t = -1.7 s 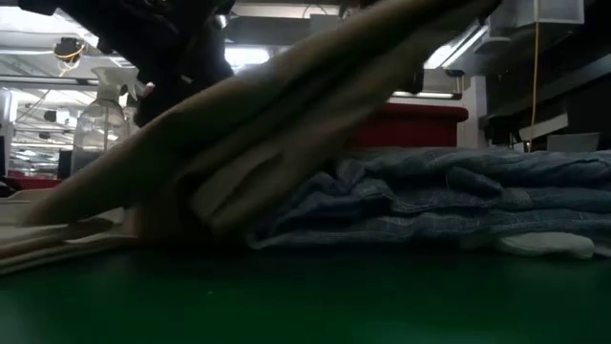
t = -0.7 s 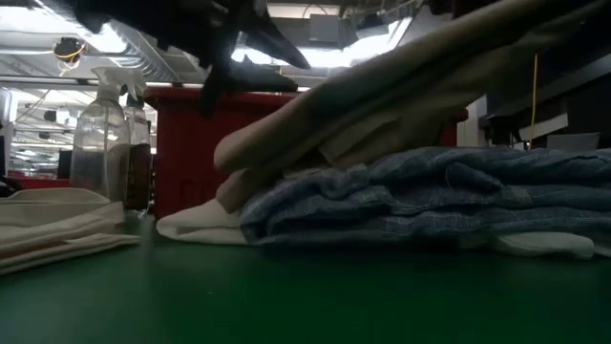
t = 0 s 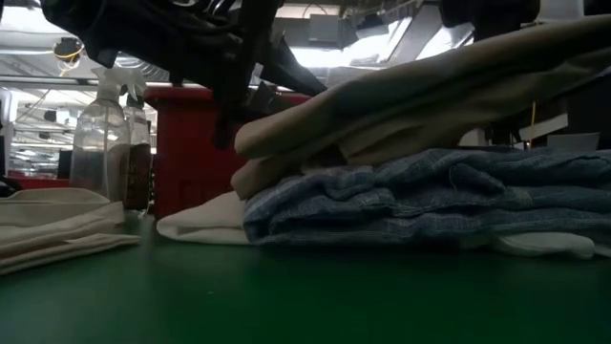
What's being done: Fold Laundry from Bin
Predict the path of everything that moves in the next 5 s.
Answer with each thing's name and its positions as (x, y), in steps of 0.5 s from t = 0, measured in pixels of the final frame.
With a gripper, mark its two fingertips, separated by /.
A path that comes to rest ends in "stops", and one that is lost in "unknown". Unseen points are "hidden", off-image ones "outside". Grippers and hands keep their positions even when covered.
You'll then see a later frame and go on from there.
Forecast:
folded tan garment: (434, 110) (437, 122) (439, 132) (441, 130) (447, 121) (447, 121) (447, 122) (447, 123) (444, 135) (442, 159) (441, 141)
folded blue checked garment: (441, 199) (440, 202) (439, 204) (440, 203) (441, 198) (441, 198) (441, 198) (441, 199) (440, 206) (439, 217) (439, 209)
robot's left gripper: (319, 118)/(330, 99) (321, 114)/(332, 95) (333, 70)/(342, 51) (336, 93)/(347, 79) (308, 169)/(322, 162) (307, 179)/(321, 172) (324, 118)/(336, 105) (330, 98)/(343, 80) (336, 152)/(350, 136) (332, 188)/(346, 176) (351, 90)/(363, 69)
robot's right gripper: (476, 66)/(477, 69) (486, 65)/(489, 81) (497, 50)/(500, 63) (451, 104)/(450, 110) (469, 176)/(469, 175) (474, 168)/(473, 167) (477, 93)/(472, 108) (525, 83)/(503, 99) (549, 125)/(521, 131) (560, 193)/(531, 185) (553, 112)/(526, 119)

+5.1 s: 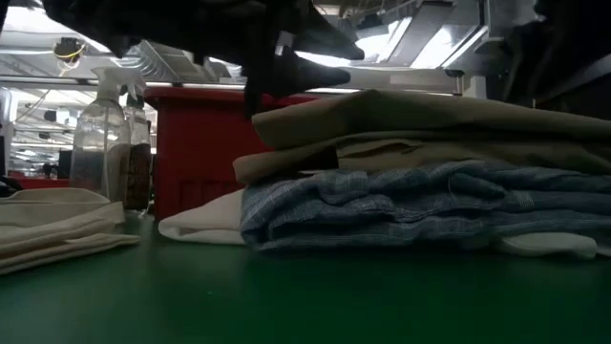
robot's left gripper: (352, 78)/(364, 57) (342, 109)/(354, 96) (331, 157)/(343, 148) (336, 151)/(348, 141) (352, 60)/(359, 43) (346, 24)/(353, 7) (345, 28)/(355, 20) (295, 90)/(303, 86) (295, 153)/(303, 148) (294, 168)/(302, 165) (301, 180)/(307, 179)
robot's right gripper: (537, 89)/(513, 98) (467, 85)/(467, 81) (463, 163)/(466, 158) (468, 182)/(470, 178) (446, 112)/(443, 115) (451, 100)/(448, 100) (453, 76)/(451, 80) stops

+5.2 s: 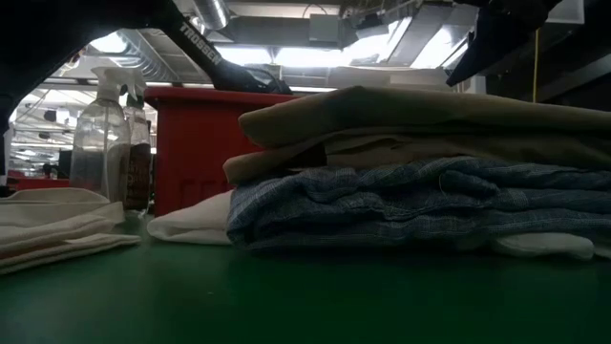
dark green buttoned shirt: hidden hidden hidden hidden (308, 80) (278, 64) (247, 52) (236, 49) (237, 50) (237, 52) (246, 52)
robot's left gripper: (304, 181)/(311, 180) (316, 163)/(316, 163) (340, 91)/(340, 91) outside outside outside outside outside outside outside outside
robot's right gripper: (453, 76)/(452, 80) (453, 76)/(452, 80) (452, 76)/(451, 80) (448, 23)/(453, 27) outside outside outside outside outside outside outside

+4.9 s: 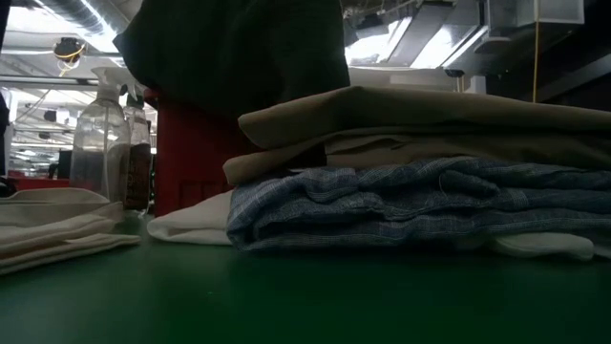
dark green buttoned shirt: (237, 52) (282, 52) (267, 62) (237, 76) (246, 86) (283, 93) (320, 100) (310, 113) (291, 132) stops
robot's left gripper: outside outside outside outside outside outside outside (333, 18)/(334, 18) (325, 44)/(329, 44) (337, 45)/(341, 42) (311, 45)/(313, 41)
robot's right gripper: outside outside outside outside outside outside outside outside (429, 56)/(429, 56) (425, 76)/(426, 74) (437, 66)/(440, 58)

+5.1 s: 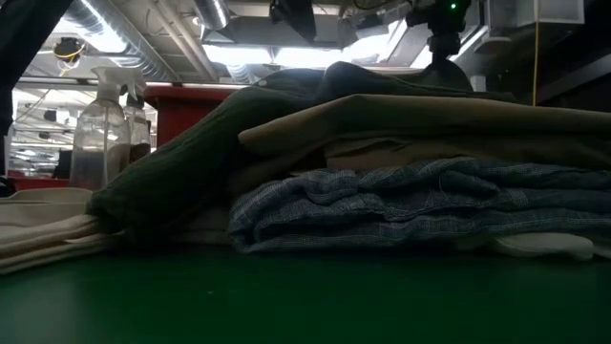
dark green buttoned shirt: (291, 132) (291, 132) (291, 132) (291, 132) (291, 132) (291, 132) (291, 132) (291, 132) (291, 132) (299, 128) (320, 118)
robot's left gripper: (312, 41)/(314, 37) (316, 21)/(317, 16) outside outside outside outside outside outside outside outside outside
robot's right gripper: (437, 67)/(438, 58) (425, 72)/(419, 66) (412, 49)/(411, 59) outside outside (492, 40)/(471, 41) (475, 14)/(455, 23) (428, 57)/(421, 62) (417, 79)/(413, 81) (410, 113)/(409, 111) (470, 49)/(469, 49)

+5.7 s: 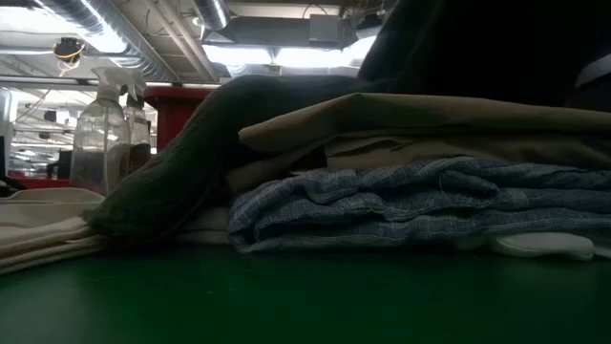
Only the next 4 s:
dark green buttoned shirt: (348, 103) (350, 102) (351, 102) (351, 101) (351, 101) (353, 97) (353, 95) stops
robot's left gripper: outside (131, 37)/outside (156, 154)/(161, 173) (127, 234)/(131, 273) (142, 252)/(143, 258) (139, 150)/(139, 150) (134, 120)/(134, 121) (138, 101)/(128, 105) (77, 129)/(79, 129)

